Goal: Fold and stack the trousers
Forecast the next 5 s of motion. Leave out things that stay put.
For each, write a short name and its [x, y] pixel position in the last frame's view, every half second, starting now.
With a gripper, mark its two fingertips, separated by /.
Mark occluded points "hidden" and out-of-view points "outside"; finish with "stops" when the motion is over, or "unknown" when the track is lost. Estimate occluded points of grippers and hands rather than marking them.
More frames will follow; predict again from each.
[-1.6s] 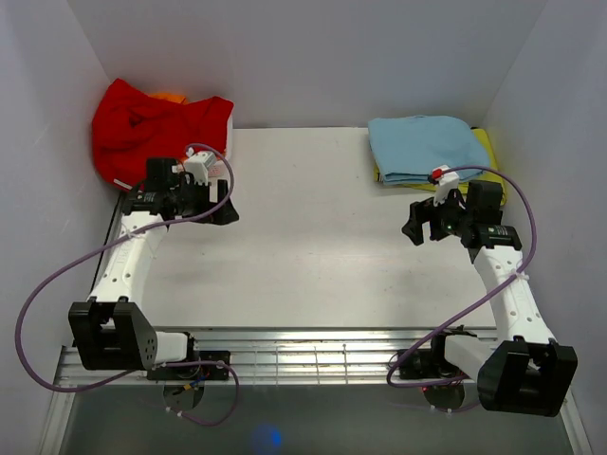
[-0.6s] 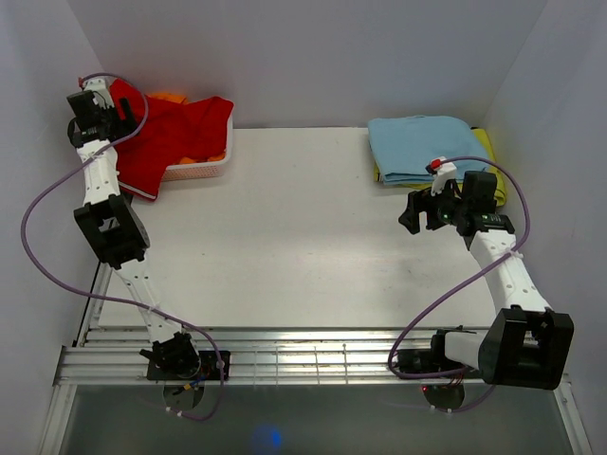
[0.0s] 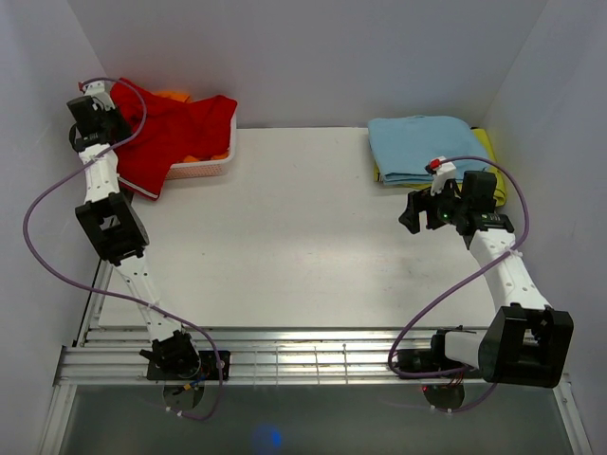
red trousers: [156, 135] [207, 141] [257, 148] [297, 224] [298, 233] [298, 233] [310, 224] [328, 211] [342, 203] [336, 242] [347, 240]
robot's left gripper: [128, 127]/[131, 126] [137, 91]/[137, 91] [148, 9]/[148, 9] [281, 84]/[281, 84] [291, 157]/[308, 169] [227, 186]/[236, 213] [229, 190]/[227, 216] [228, 172]/[227, 186] [214, 148]/[214, 148] [203, 212]/[205, 224] [199, 206]/[213, 226]
robot's right gripper: [400, 218]/[424, 208] [402, 214]/[426, 203] [403, 210]/[429, 199] [406, 204]/[432, 193] [403, 208]/[427, 196] [363, 223]/[378, 203] [358, 246]/[366, 221] [375, 233]/[376, 231] [426, 194]/[428, 192] [441, 228]/[444, 221] [454, 207]/[462, 196]

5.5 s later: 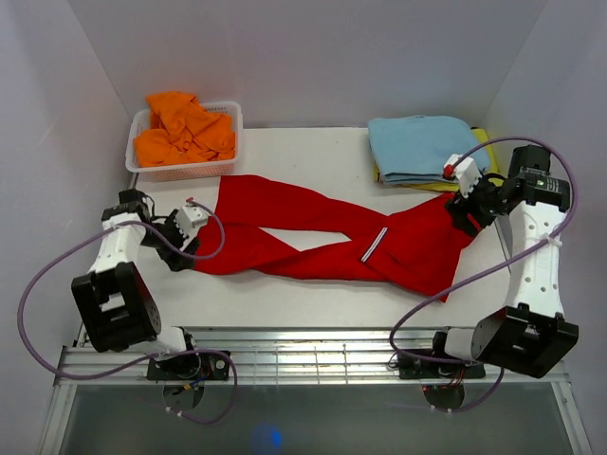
red trousers: [347, 240] [347, 240] [347, 240] [347, 240] [345, 239] [346, 238] [355, 235] [364, 232] [374, 248] [378, 264] [379, 259]
robot's left gripper: [185, 246]/[195, 265] [194, 255]/[197, 279] [198, 254]/[202, 278] [198, 250]/[202, 274] [203, 240]/[206, 265] [209, 258]/[210, 278] [205, 254]/[205, 254] [164, 186]/[164, 186] [188, 165]/[188, 165] [166, 240]/[166, 240] [188, 233]/[188, 233]
robot's right gripper: [452, 225]/[467, 205] [383, 253]/[389, 230] [362, 259]/[366, 245] [362, 262]/[366, 253] [371, 240]/[371, 240] [437, 205]/[437, 205] [526, 199]/[526, 199] [583, 224]/[583, 224] [596, 251]/[596, 251] [554, 294]/[554, 294] [532, 313]/[532, 313]

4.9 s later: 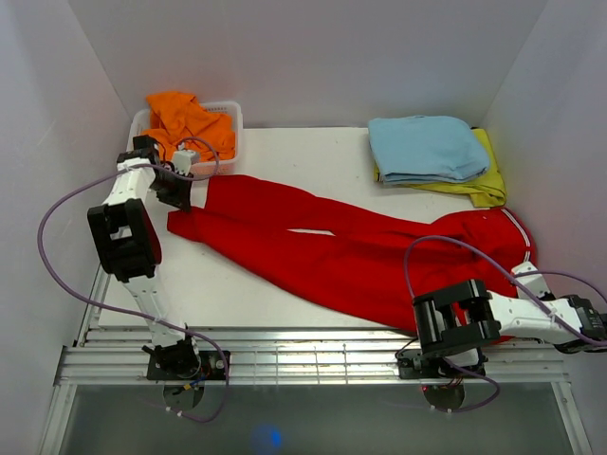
red trousers: [379, 259] [379, 259] [379, 259] [379, 259] [370, 258] [358, 268] [351, 273] [351, 273] [351, 273] [350, 273] [344, 276]
robot's left gripper: [186, 208]/[191, 210] [121, 214]/[142, 214] [154, 221]/[165, 227] [175, 227]/[176, 227] [153, 214]/[153, 214] [149, 261]/[149, 261] [127, 259]/[143, 257] [183, 190]/[198, 188] [190, 201]/[205, 199] [203, 206]/[203, 206] [155, 200]/[155, 200]
robot's right gripper: [532, 311]/[532, 311] [524, 281]/[548, 265] [490, 281]/[508, 266] [494, 279]/[513, 266] [493, 276]/[511, 263] [492, 277]/[508, 264] [486, 277]/[501, 264] [484, 234]/[503, 222] [481, 238]/[499, 229] [478, 244]/[496, 236] [486, 254]/[486, 254]

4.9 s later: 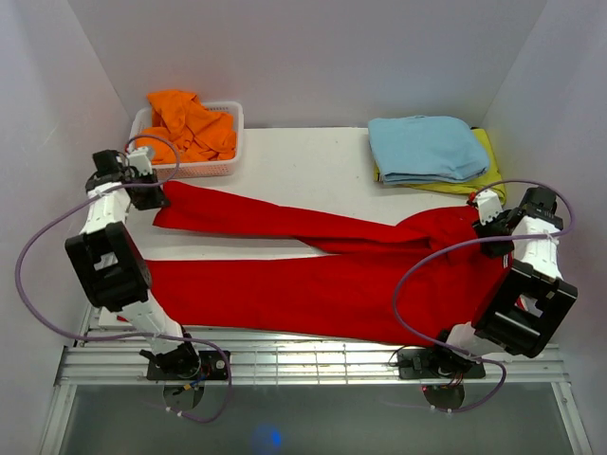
red trousers: [345, 275] [340, 280] [339, 278] [338, 276] [335, 275] [333, 273] [330, 269] [330, 271] [330, 270] [330, 266] [330, 265]
robot's left gripper: [169, 203]/[169, 203] [165, 232]/[165, 232] [164, 229]/[164, 229] [165, 228]/[165, 228] [155, 206]/[155, 206] [145, 246]/[145, 246] [139, 230]/[139, 230] [136, 223]/[147, 222] [143, 208]/[160, 210] [164, 226]/[178, 225] [163, 206]/[174, 204]
robot's right gripper: [483, 252]/[489, 249] [481, 237]/[505, 225] [467, 217]/[489, 219] [450, 213]/[467, 218] [468, 191]/[469, 191] [485, 247]/[485, 247] [496, 232]/[496, 232] [475, 227]/[500, 221] [489, 203]/[505, 198] [451, 238]/[451, 238] [455, 214]/[457, 214]

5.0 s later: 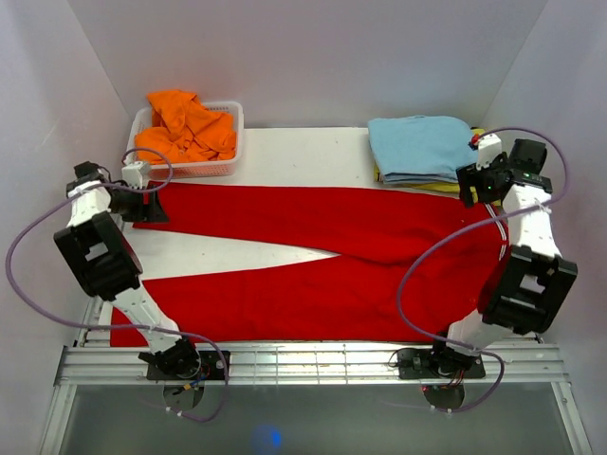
red trousers: [330, 265] [330, 265] [330, 260] [334, 253] [334, 253] [330, 257] [328, 259] [328, 259] [323, 264] stops
robot's left gripper: [151, 218]/[168, 219] [158, 295]/[173, 299] [157, 274]/[170, 269] [149, 242]/[166, 244] [131, 244]/[148, 252] [139, 245]/[155, 251] [127, 217]/[142, 219] [163, 211]/[174, 212] [152, 240]/[165, 242] [136, 194]/[153, 195] [139, 203]/[156, 204]
robot's right gripper: [462, 197]/[487, 188] [457, 274]/[464, 267] [450, 299]/[456, 294] [451, 280]/[458, 271] [468, 335]/[474, 322] [488, 318]/[491, 306] [496, 246]/[502, 234] [455, 240]/[461, 233] [456, 240]/[465, 228] [468, 192]/[486, 190] [459, 204]/[479, 207]

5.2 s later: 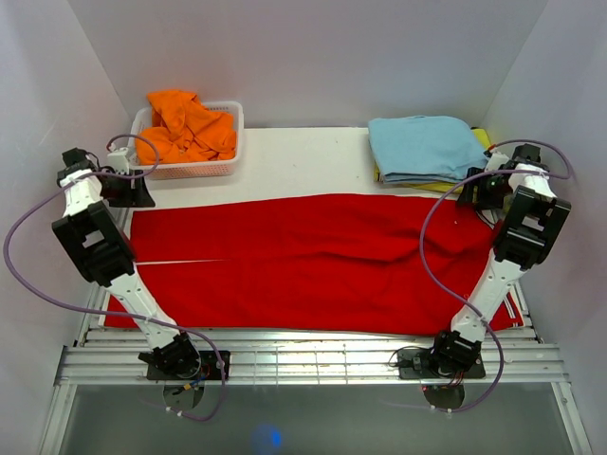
robot's left gripper: [137, 204]/[154, 204] [131, 208]/[148, 207] [130, 206]/[147, 205] [129, 208]/[146, 206] [126, 210]/[144, 208] [125, 212]/[143, 210] [124, 216]/[141, 213] [127, 212]/[143, 207] [132, 209]/[136, 209] [132, 209]/[134, 209] [132, 187]/[135, 186]
robot's right gripper: [457, 205]/[475, 209] [463, 197]/[463, 197] [465, 186]/[475, 186] [450, 206]/[467, 206] [454, 196]/[472, 195] [451, 202]/[468, 201] [456, 204]/[456, 204] [459, 190]/[459, 190] [458, 192]/[458, 192] [453, 194]/[453, 193] [466, 185]/[466, 185]

